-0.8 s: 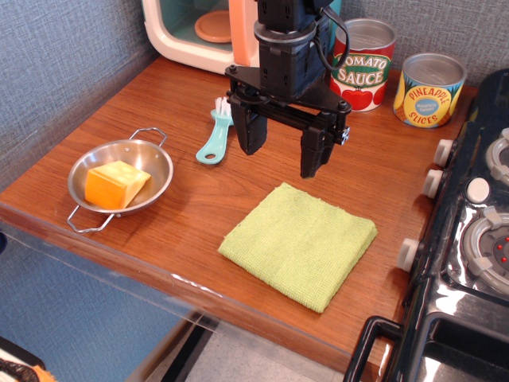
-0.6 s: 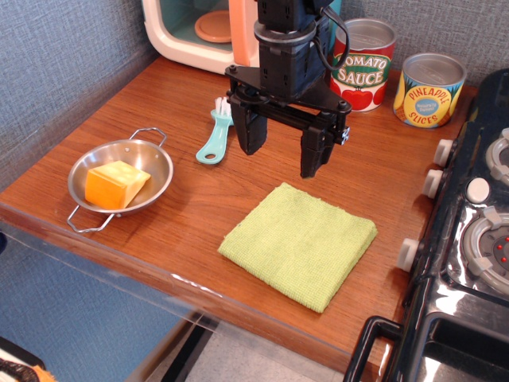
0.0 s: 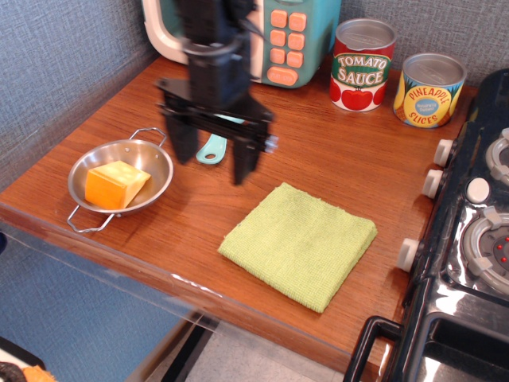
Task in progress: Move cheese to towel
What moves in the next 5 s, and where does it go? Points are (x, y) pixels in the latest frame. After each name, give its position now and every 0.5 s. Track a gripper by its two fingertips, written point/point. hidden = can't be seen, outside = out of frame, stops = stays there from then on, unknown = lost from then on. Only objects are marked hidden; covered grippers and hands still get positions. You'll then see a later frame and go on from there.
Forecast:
yellow-orange cheese wedge: (116, 185) (116, 185) (116, 185) (115, 185) (119, 187) (149, 164) (216, 183) (263, 243) (270, 249) (276, 249) (282, 250)
black robot gripper: (184, 162)/(239, 184) (106, 152)/(160, 169) (76, 162)/(130, 176) (86, 180)/(139, 194) (95, 189)/(144, 202) (125, 166)/(175, 180) (191, 184)/(244, 204) (237, 242)/(288, 266) (234, 229)/(286, 250) (226, 206)/(283, 225) (219, 184)/(280, 200)

